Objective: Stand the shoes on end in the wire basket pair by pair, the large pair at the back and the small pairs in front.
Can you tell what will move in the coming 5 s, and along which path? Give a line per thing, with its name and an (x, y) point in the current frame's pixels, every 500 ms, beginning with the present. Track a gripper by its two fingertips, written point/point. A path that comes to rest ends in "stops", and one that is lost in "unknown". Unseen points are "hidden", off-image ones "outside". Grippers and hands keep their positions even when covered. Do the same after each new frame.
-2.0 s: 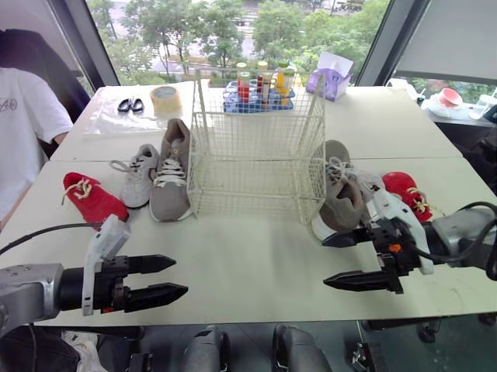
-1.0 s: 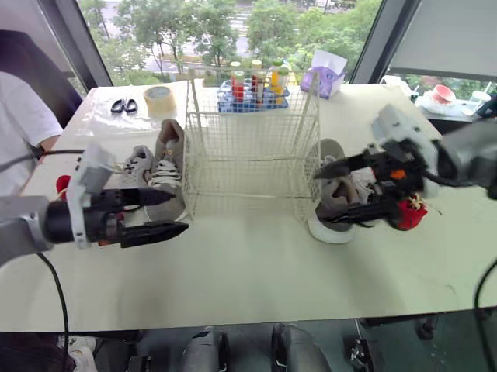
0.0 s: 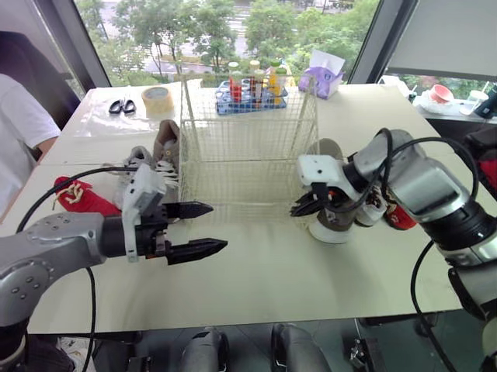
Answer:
large grey sneaker: (331, 191) (334, 192) (336, 193) (333, 193) (338, 184) (354, 128) (324, 48) (267, 56) (249, 62) (252, 43) (259, 20)
left gripper: (214, 208)/(228, 243) (217, 197)/(234, 226) (221, 192)/(240, 216) (222, 208)/(247, 227) (219, 204)/(243, 224) (208, 172)/(225, 191) (148, 29)/(153, 52) (171, 5)/(168, 24) (187, 25)/(178, 34) (193, 24)/(184, 34) (199, 18)/(191, 30)
right gripper: (294, 204)/(290, 214) (340, 152)/(321, 165) (375, 126)/(343, 139) (364, 188)/(336, 192) (354, 185)/(344, 189) (373, 128)/(361, 136) (366, 21)/(358, 36) (325, 35)/(317, 55) (311, 43)/(301, 68) (311, 37)/(303, 45) (312, 29)/(308, 17)

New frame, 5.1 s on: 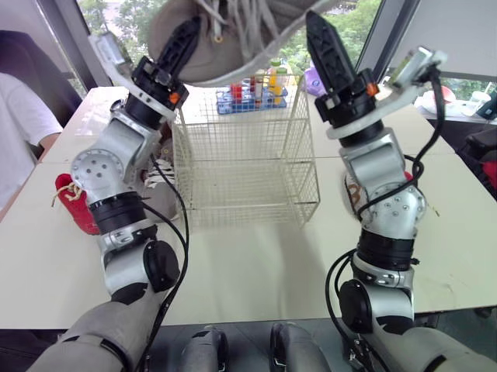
white wire basket: (245, 157) (245, 157) (242, 157) (240, 157) (249, 157) (250, 157) (251, 157) (252, 157) (254, 157) (258, 157) (262, 157)
large grey sneaker: (260, 16) (283, 35) (290, 27) (311, 18) (282, 79) (284, 92) (286, 101) (288, 101) (290, 101) (295, 101) (299, 101)
large grey sneaker: (162, 173) (162, 173) (159, 173) (157, 175) (165, 173) (165, 172) (166, 171) (167, 171) (168, 170) (151, 103) (169, 13)
small white sneaker: (367, 194) (367, 194) (364, 193) (363, 192) (369, 195) (370, 196) (372, 196) (372, 197) (373, 197) (376, 199) (378, 199)
small white sneaker: (130, 177) (130, 177) (128, 179) (127, 180) (134, 177) (134, 176) (135, 176) (136, 175) (137, 175) (141, 173) (145, 170)
small red shoe: (401, 198) (401, 198) (398, 197) (396, 195) (403, 199) (404, 200) (405, 200) (406, 201) (407, 202) (410, 204) (413, 205)
left gripper: (200, 17)/(193, 29) (214, 46)/(203, 53) (211, 68)/(207, 75) (162, 117)/(195, 125) (135, 119)/(167, 121) (134, 104)/(150, 104) (142, 105)/(148, 103) (163, 131)/(167, 127) (174, 147)/(177, 140) (142, 87)/(149, 84) (141, 0)/(155, 0)
right gripper: (312, 27)/(309, 11) (307, 16)/(307, 4) (316, 7)/(316, 0) (332, 14)/(328, 17) (291, 67)/(282, 84) (347, 45)/(330, 74) (369, 54)/(347, 90) (339, 107)/(315, 145) (322, 137)/(296, 175) (333, 119)/(306, 154) (353, 100)/(326, 131)

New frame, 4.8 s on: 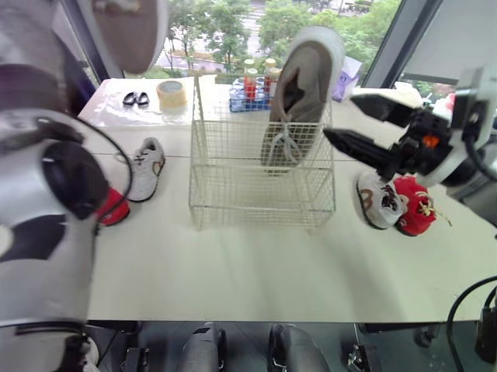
large grey sneaker: (300, 101) (298, 101) (297, 103) (300, 104) (301, 104) (299, 105) (298, 105) (298, 105) (297, 104) (293, 102) (288, 101)
large grey sneaker: (124, 4) (235, 27) (240, 58) (235, 95) (237, 100) (235, 102) (234, 102) (234, 102) (232, 102) (227, 101) (221, 99)
small white sneaker: (379, 200) (377, 198) (377, 199) (380, 200) (381, 201) (379, 201) (379, 201) (379, 201) (378, 200) hidden (338, 12)
small red shoe: (414, 205) (412, 205) (412, 205) (414, 205) (415, 206) (413, 205) (412, 205) (412, 205) (412, 204) (410, 202) (406, 199)
left gripper: (97, 0)/(113, 0) (208, 0)/(219, 0) (210, 16)/(222, 12) (216, 82)/(230, 76) (185, 104)/(223, 122) (208, 191)/(231, 209) (221, 206)/(246, 224) (220, 202)/(245, 219) (213, 177)/(238, 192) (165, 66)/(187, 72) (177, 0)/(189, 0)
right gripper: (349, 98)/(322, 130) (359, 102)/(331, 133) (359, 97)/(330, 128) (347, 102)/(322, 131) (374, 114)/(345, 130) (415, 174)/(379, 177) (390, 190)/(364, 202) (390, 194)/(368, 202) (386, 197)/(366, 203) outside (361, 8)/(349, 31)

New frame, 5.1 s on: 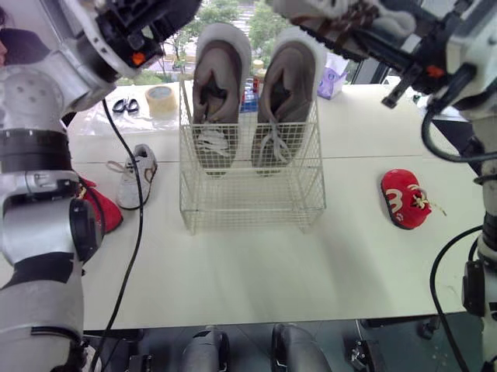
large grey sneaker: (220, 99) (219, 99) (220, 99) (226, 100) (230, 100) stops
small white sneaker: (338, 12) (297, 35) hidden (315, 0) (319, 10) (320, 18) (331, 45) (344, 78) (339, 96) (323, 104) (314, 115)
left gripper: (198, 0)/(205, 0) (230, 9)/(225, 18) (202, 5)/(200, 10) (243, 0)/(240, 0) (271, 5)/(263, 14) (276, 8)/(267, 19) (250, 56)/(255, 68) (217, 114)/(239, 128) (196, 141)/(225, 154) (185, 146)/(214, 157) (185, 150)/(214, 160)
right gripper: (361, 8)/(349, 31) (328, 35)/(313, 64) (373, 49)/(346, 63) (365, 23)/(373, 13) (362, 3)/(385, 0) (379, 0)/(391, 0) (378, 17)/(380, 24) (373, 39)/(365, 54) (356, 53)/(345, 74) (330, 60)/(322, 88) (318, 71)/(311, 101)

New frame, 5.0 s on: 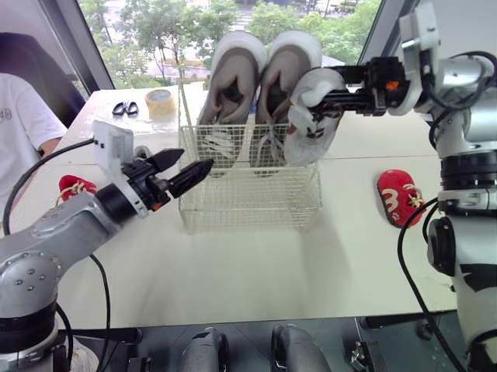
white wire basket: (249, 158) (249, 158) (249, 158) (249, 158) (249, 158) (252, 157) (255, 156) (258, 156) (260, 157) (261, 158) (264, 158)
large grey sneaker: (283, 102) (283, 101) (283, 101) (287, 101) (287, 100) (290, 98) (294, 97) (296, 99) (298, 101) (301, 102) (303, 103)
large grey sneaker: (230, 103) (229, 102) (230, 102) (230, 102) (228, 101) (232, 98) (236, 97) (239, 98) (242, 100) (245, 101) (247, 102)
small white sneaker: (314, 115) (323, 96) (322, 92) (290, 143) (287, 157) (291, 157) (293, 157) (295, 157) (297, 158) (299, 159) (301, 160)
small white sneaker: (136, 178) (135, 178) (135, 177) (135, 177) (134, 177) (136, 176) (138, 173) (154, 160) (190, 134) (227, 108) (238, 130)
small red shoe: (401, 198) (401, 198) (401, 198) (401, 198) (401, 198) (405, 200) (408, 201) (410, 202) (412, 202) (414, 203) (416, 205)
left gripper: (185, 150)/(214, 160) (185, 150)/(215, 159) (184, 151)/(213, 160) (184, 151)/(213, 160) (130, 134)/(161, 136) (133, 155)/(150, 153) (136, 169)/(142, 163) (150, 161)/(154, 156) (179, 136)/(188, 135) (209, 112)/(222, 114) (221, 130)/(235, 136)
right gripper: (318, 71)/(311, 101) (334, 49)/(324, 73) (335, 46)/(325, 68) (294, 104)/(286, 135) (337, 84)/(332, 122) (311, 144)/(311, 192) (299, 179)/(300, 231) (305, 174)/(302, 223) (308, 168)/(303, 210) (311, 162)/(303, 197) (314, 164)/(305, 196)

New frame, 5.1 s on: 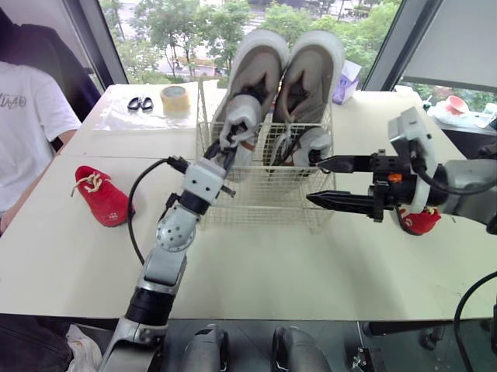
white wire basket: (264, 158) (266, 158) (264, 158) (256, 157) (251, 156) stops
large grey sneaker: (304, 103) (305, 103) (303, 103) (292, 104) (287, 103) stops
large grey sneaker: (248, 102) (250, 102) (247, 103) (236, 104) (231, 104) stops
small white sneaker: (301, 160) (303, 160) (301, 160) (291, 159) stops
small white sneaker: (239, 137) (242, 151) (240, 152) (232, 154) (228, 154) stops
small red shoe: (417, 205) (417, 206) (415, 205) (407, 200) (403, 188) (400, 120) (347, 6) (268, 30) (256, 27) (250, 8) (262, 14)
left gripper: (222, 136)/(237, 143) (200, 131)/(234, 151) (191, 156)/(213, 168) (224, 211)/(242, 237) (212, 215)/(228, 238) (176, 144)/(190, 156) (138, 0)/(163, 5) (197, 5)/(198, 19) (214, 6)/(205, 18) (209, 1)/(202, 3) (218, 0)/(210, 9)
right gripper: (315, 164)/(306, 197) (356, 156)/(340, 181) (436, 155)/(405, 164) (435, 217)/(398, 213) (407, 197)/(387, 195) (407, 131)/(391, 135) (368, 3)/(356, 9) (319, 19)/(305, 43) (320, 18)/(320, 36) (330, 3)/(354, 6) (342, 0)/(373, 0)

